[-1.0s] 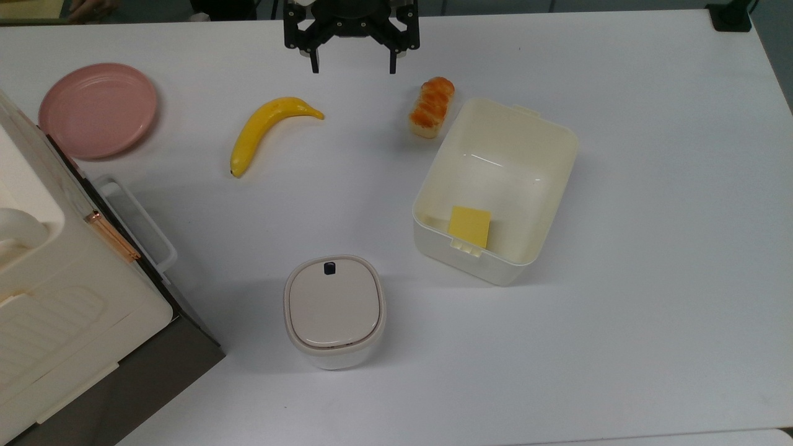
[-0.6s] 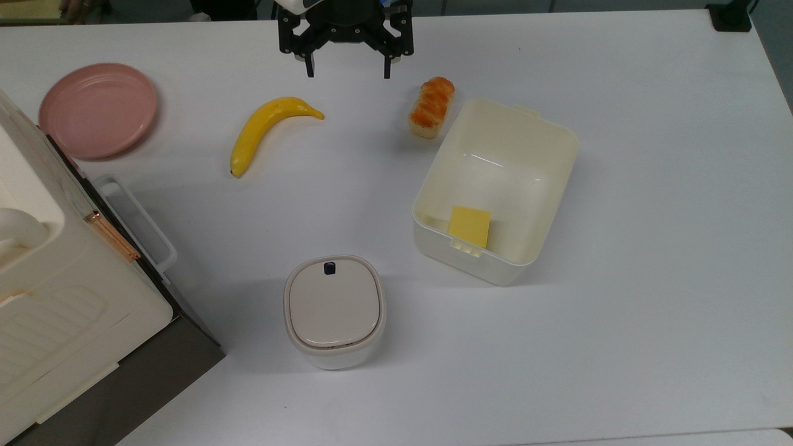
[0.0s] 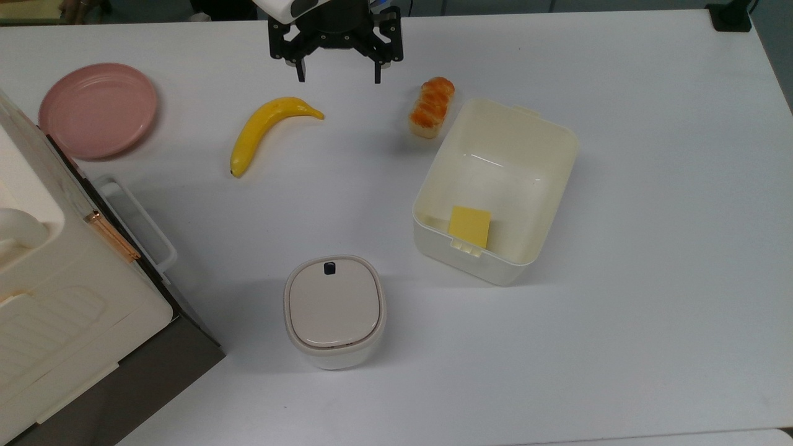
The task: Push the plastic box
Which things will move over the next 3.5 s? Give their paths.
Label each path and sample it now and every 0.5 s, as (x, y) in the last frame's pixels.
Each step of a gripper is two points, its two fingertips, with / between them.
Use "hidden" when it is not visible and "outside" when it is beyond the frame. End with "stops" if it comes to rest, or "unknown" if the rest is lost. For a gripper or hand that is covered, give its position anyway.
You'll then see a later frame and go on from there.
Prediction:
cream plastic box: (494, 191) (494, 191) (494, 191) (494, 191) (494, 191) (494, 191) (512, 199) (531, 209)
yellow block: (468, 228) (468, 228) (468, 228) (468, 228) (468, 228) (468, 228) (483, 234) (500, 243)
gripper: (306, 77)/(374, 79) (297, 81)/(365, 77) (306, 92)/(369, 76) (314, 105)/(363, 70) (370, 142)/(403, 101) (403, 179)/(428, 138) (432, 187)/(456, 149) (459, 196)/(484, 159)

